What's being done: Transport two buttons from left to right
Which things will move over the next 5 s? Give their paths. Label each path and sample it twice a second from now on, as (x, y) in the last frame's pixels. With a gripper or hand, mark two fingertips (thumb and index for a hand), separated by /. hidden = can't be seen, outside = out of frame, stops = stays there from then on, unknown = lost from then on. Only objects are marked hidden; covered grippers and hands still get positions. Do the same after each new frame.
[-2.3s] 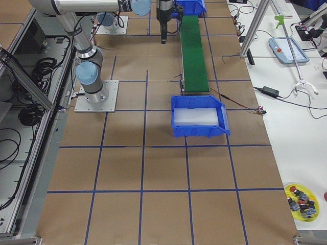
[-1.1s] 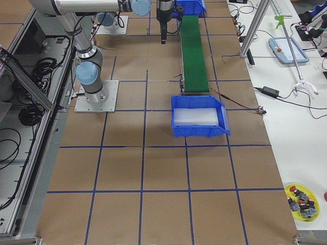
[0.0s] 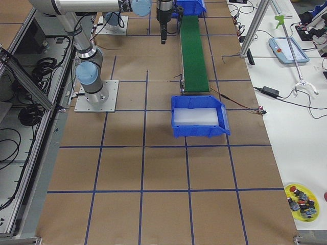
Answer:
robot's left gripper: outside outside outside outside outside (177, 1)/(177, 6) (176, 4)/(176, 8) (177, 4)/(177, 6) outside outside outside

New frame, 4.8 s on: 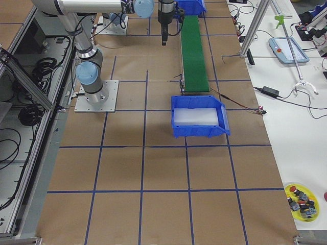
yellow push button: hidden hidden (192, 13) (192, 22) (191, 24) (191, 25) (191, 27) (192, 29) (192, 32) (192, 34) (192, 36)
reacher tool with green handle: (294, 55) (294, 55) (294, 55) (294, 55) (295, 56) (295, 57) (297, 58) (298, 60) stops
robot's left gripper: outside (189, 5)/(189, 8) (191, 19)/(191, 21) (189, 21)/(189, 24) (188, 16)/(189, 22) (188, 2)/(188, 8) outside/(189, 0) outside outside outside outside

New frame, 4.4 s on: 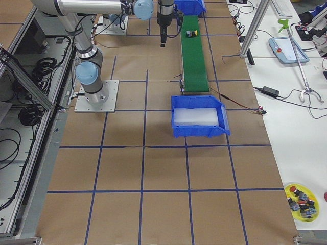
yellow push button: (192, 34) (192, 36) (192, 38) (193, 40) (193, 41) (193, 43) (193, 45) (193, 48) (194, 50) (194, 52) (194, 54)
robot's left gripper: outside outside outside/(189, 4) (189, 1)/(189, 6) (190, 2)/(190, 7) (190, 5)/(190, 7) outside/(189, 2) outside outside outside (186, 6)/(187, 8)

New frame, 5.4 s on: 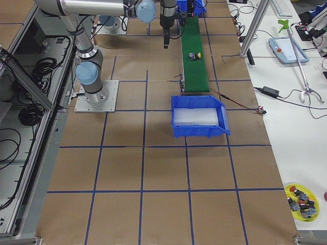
yellow push button: (195, 56) (195, 58) (195, 60) (195, 63) (196, 65) (196, 67) (197, 70) (199, 75) (200, 79) (198, 90) (195, 104)
reacher tool with green handle: (299, 60) (299, 60) (299, 60) (299, 60) (299, 60) (299, 60) (296, 56) (292, 52) (289, 48) (284, 48) (280, 50)
human hand: outside outside outside outside outside (310, 23)/(306, 23) (302, 19)/(298, 19) (294, 14)/(290, 15) (286, 9)/(281, 10) (279, 9)/(275, 11) (273, 11)/(270, 12)
robot's left gripper: (188, 13)/(189, 16) (189, 17)/(190, 20) (189, 8)/(192, 14) outside/(185, 3) outside outside stops
robot's right gripper: (165, 38)/(165, 48) (178, 40)/(179, 49) (193, 44)/(194, 53) (200, 49)/(201, 59) (199, 55)/(201, 64) (198, 60)/(199, 69) (197, 65)/(197, 72) (198, 66)/(198, 70) (203, 74)/(204, 79) (198, 95)/(199, 101) (193, 109)/(194, 115)

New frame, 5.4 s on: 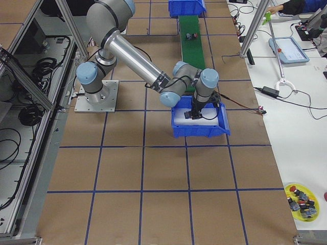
yellow push button: (192, 115) (190, 116) (188, 118) (186, 120) stops
red push button: (192, 36) (192, 38) (192, 40) (192, 42) hidden hidden hidden hidden (193, 52) (193, 53) (194, 55)
robot's right gripper: (192, 115)/(193, 121) (189, 117)/(190, 123) (186, 118)/(187, 124) (188, 113)/(190, 126) (194, 105)/(197, 118) (200, 83)/(202, 95) (200, 61)/(202, 71) (196, 42)/(198, 51) (193, 39)/(195, 48) (194, 45)/(196, 53) (196, 49)/(197, 58)

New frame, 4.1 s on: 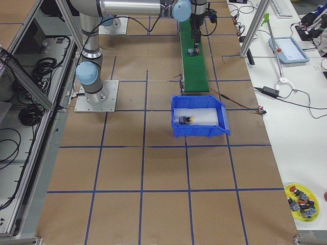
red push button: (193, 52) (194, 54) (194, 56) (194, 59) (194, 61) (195, 63) (195, 65) (198, 66) (203, 71) (207, 88) (207, 104)
robot's right gripper: (193, 39)/(195, 48) (194, 47)/(196, 55) (196, 49)/(197, 58) (196, 50)/(197, 60) (196, 51)/(197, 62) (194, 56)/(195, 65) (193, 61)/(194, 70) (191, 66)/(191, 70) (199, 69)/(199, 74) (201, 89)/(202, 95) (201, 104)/(202, 110)

